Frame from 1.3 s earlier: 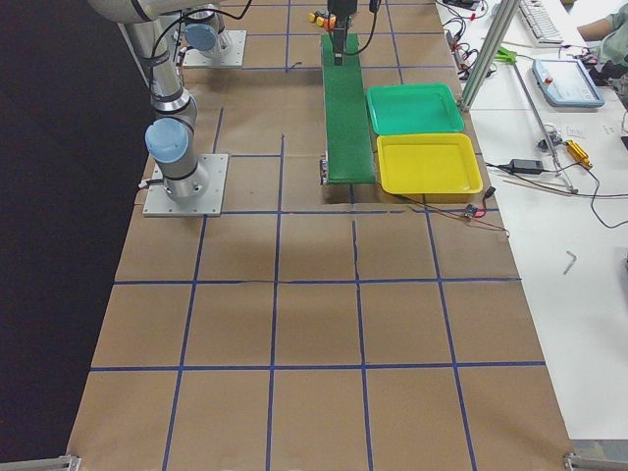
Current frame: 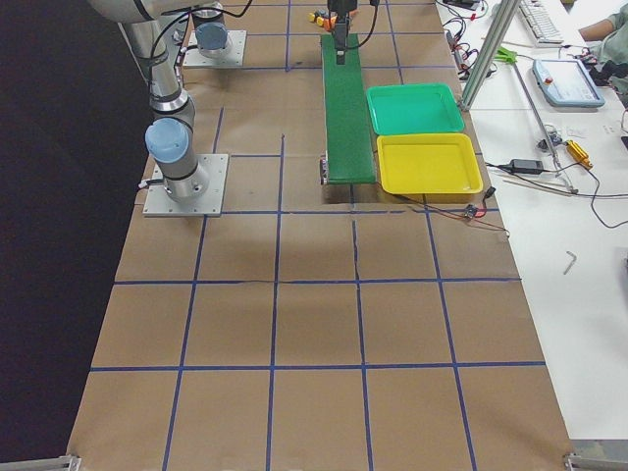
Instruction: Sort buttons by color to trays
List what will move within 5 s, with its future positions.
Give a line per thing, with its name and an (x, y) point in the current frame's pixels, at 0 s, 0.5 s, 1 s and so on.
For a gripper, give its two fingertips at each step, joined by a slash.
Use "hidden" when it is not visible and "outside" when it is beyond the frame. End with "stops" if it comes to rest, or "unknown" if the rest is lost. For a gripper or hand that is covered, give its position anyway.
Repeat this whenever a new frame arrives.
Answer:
robot's left gripper: outside outside (332, 5)/(337, 14) (334, 16)/(339, 26) (335, 20)/(339, 30) (331, 25)/(335, 35) (329, 30)/(331, 35) (335, 24)/(336, 30) (347, 18)/(347, 25) (347, 28)/(345, 34) (349, 35)/(338, 37)
robot's right gripper: (344, 53)/(342, 64) (346, 53)/(344, 63) (346, 53)/(345, 63) (346, 53)/(345, 63) (346, 55)/(344, 65) (345, 55)/(343, 66) (344, 53)/(343, 65) (343, 49)/(341, 63) (341, 43)/(340, 61) (339, 41)/(341, 60) (332, 40)/(346, 59)

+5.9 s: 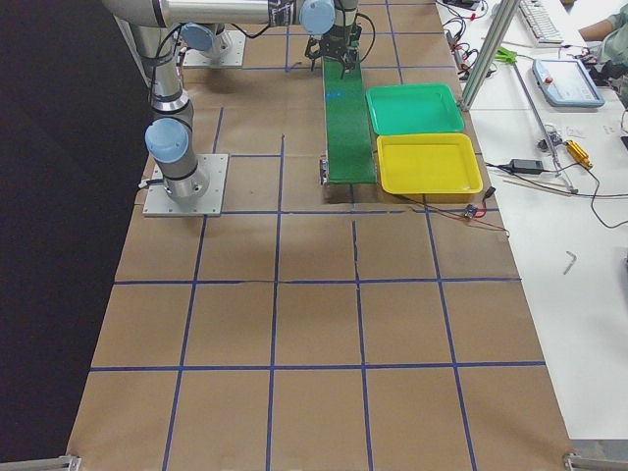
orange cylinder: hidden hidden hidden (339, 73) (340, 80) (341, 89) (342, 97) (343, 106) (344, 116) (345, 125) (345, 134)
orange cylinder: hidden hidden hidden hidden hidden hidden (350, 8) (350, 7) (350, 5) (351, 14) (353, 23)
robot's left gripper: (346, 48)/(330, 45) (353, 26)/(333, 28) (353, 5)/(337, 10) (357, 3)/(342, 8) (360, 8)/(342, 9) (355, 13)/(337, 11) (354, 15)/(336, 12) (350, 18)/(339, 16) (351, 13)/(341, 12) (354, 12)/(344, 10) (356, 32)/(345, 31)

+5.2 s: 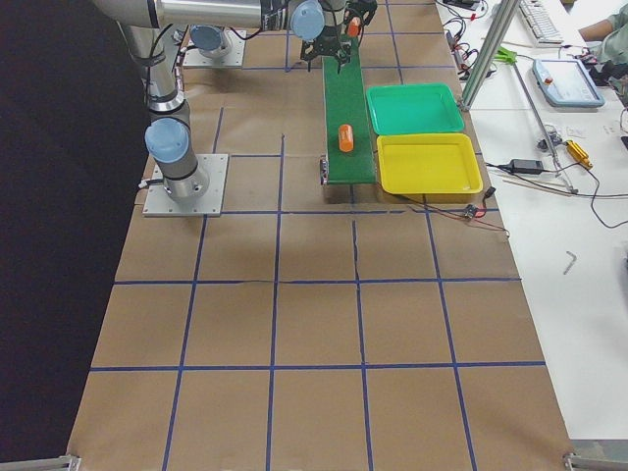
orange cylinder: (345, 137) (346, 150) (347, 162) (348, 186) (348, 211) (345, 220) (340, 220) (334, 220) (329, 220) stops
orange cylinder: (353, 27) (348, 38) (343, 49) (343, 56) (343, 63) (344, 71) (344, 78) (345, 87) (346, 96) (347, 105) (347, 113)
robot's left gripper: (352, 40)/(341, 39) (346, 46)/(331, 44) (351, 29)/(332, 30) (351, 9)/(337, 13) (352, 10)/(340, 16) (347, 17)/(337, 22) (344, 16)/(340, 18) (348, 13)/(343, 14) (350, 28)/(343, 28) (342, 42)/(335, 40) (349, 28)/(330, 26)

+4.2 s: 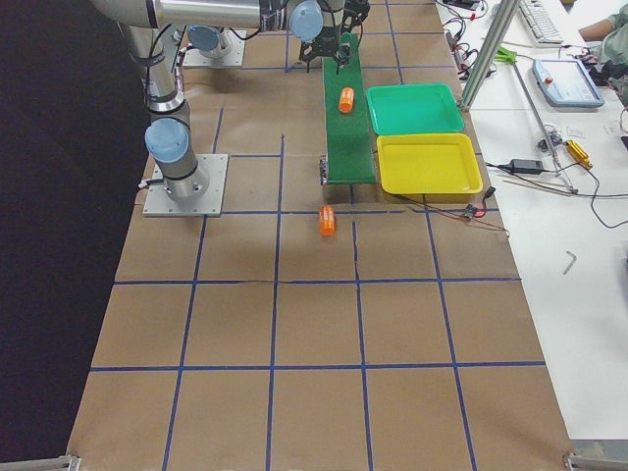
orange cylinder: (346, 100) (347, 108) (348, 117) (349, 128) (350, 138) (351, 150) (352, 163) (353, 175) (350, 200) (346, 219) (343, 218)
green push button: hidden hidden (332, 54) (332, 62) (333, 70) (333, 78) (334, 88) (335, 97) (336, 102) (344, 103) (367, 90)
robot's left gripper: (346, 36)/(339, 35) (343, 41)/(334, 39) (347, 17)/(328, 16) (336, 7)/(320, 8) (333, 10)/(321, 15) (331, 12)/(319, 17) (331, 15)/(314, 16) (330, 20)/(312, 16) (327, 24)/(310, 19) (331, 27)/(314, 22) (332, 26)/(316, 22)
robot's right gripper: (309, 72)/(335, 74) (307, 72)/(333, 75) (305, 70)/(332, 73) (306, 72)/(333, 75) (319, 75)/(344, 75) (325, 73)/(349, 73) (321, 83)/(344, 84) (324, 98)/(347, 99) (331, 109)/(341, 110) (341, 106)/(349, 106) (373, 92)/(382, 90)

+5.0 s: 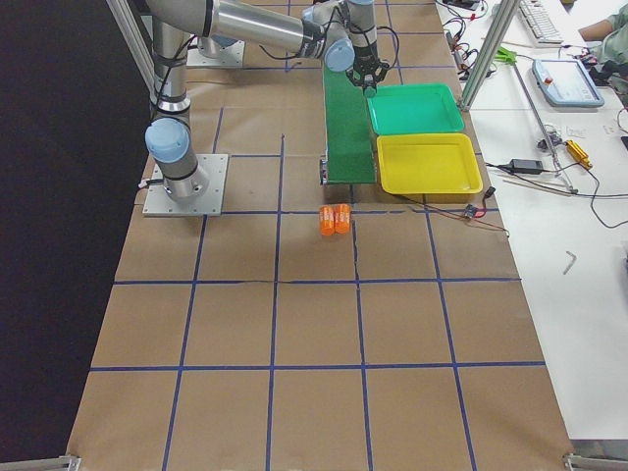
green push button: (369, 89) (382, 99) (395, 109) stops
yellow push button: hidden hidden (321, 17) hidden hidden hidden hidden (338, 55) (338, 59) (339, 67) (339, 74)
robot's left gripper: (332, 26)/(316, 22) (329, 25)/(319, 22) (329, 17)/(319, 16) (330, 18)/(321, 18) (339, 30)/(329, 32) (341, 38)/(331, 40) (349, 26)/(330, 29) (342, 13)/(323, 13) (330, 10)/(313, 3) (324, 9)/(308, 2) (325, 16)/(310, 9)
robot's right gripper: (375, 92)/(384, 89) (391, 101)/(399, 99) (383, 100)/(404, 95) (358, 84)/(383, 81) (331, 75)/(358, 74) (326, 73)/(353, 73) (319, 71)/(346, 74) stops

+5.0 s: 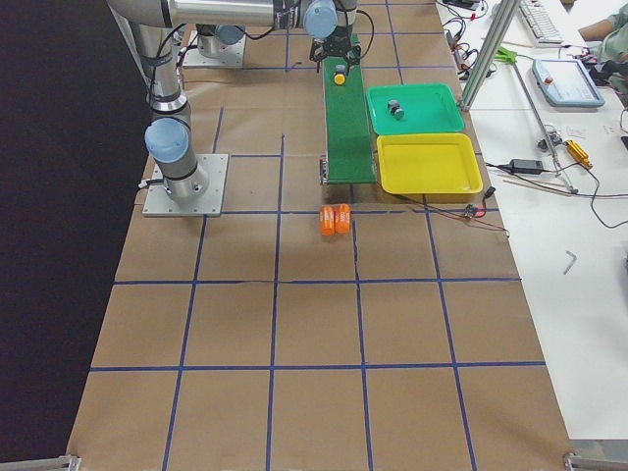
yellow push button: (339, 75) (340, 83) (341, 91) (342, 100) (342, 110) (343, 120) (345, 130) (353, 134) (377, 133) (397, 148) (405, 155)
yellow push button: hidden hidden hidden hidden hidden hidden hidden (341, 45) hidden (343, 68) (344, 73)
robot's left gripper: (325, 16)/(310, 9) (324, 19)/(311, 13) (323, 16)/(315, 13) (334, 11)/(325, 10) (343, 18)/(335, 18) (346, 34)/(337, 34) (348, 39)/(335, 40) (354, 19)/(335, 21) (354, 6)/(335, 7) (355, 3)/(338, 2) (351, 6)/(334, 4)
robot's right gripper: (319, 72)/(345, 75) (319, 72)/(346, 75) (319, 71)/(346, 74) (321, 76)/(347, 77) (330, 97)/(354, 95) (333, 114)/(357, 112) (332, 131)/(355, 132) (345, 138)/(357, 138) (375, 130)/(386, 128) (402, 144)/(413, 142) (396, 143)/(421, 139)

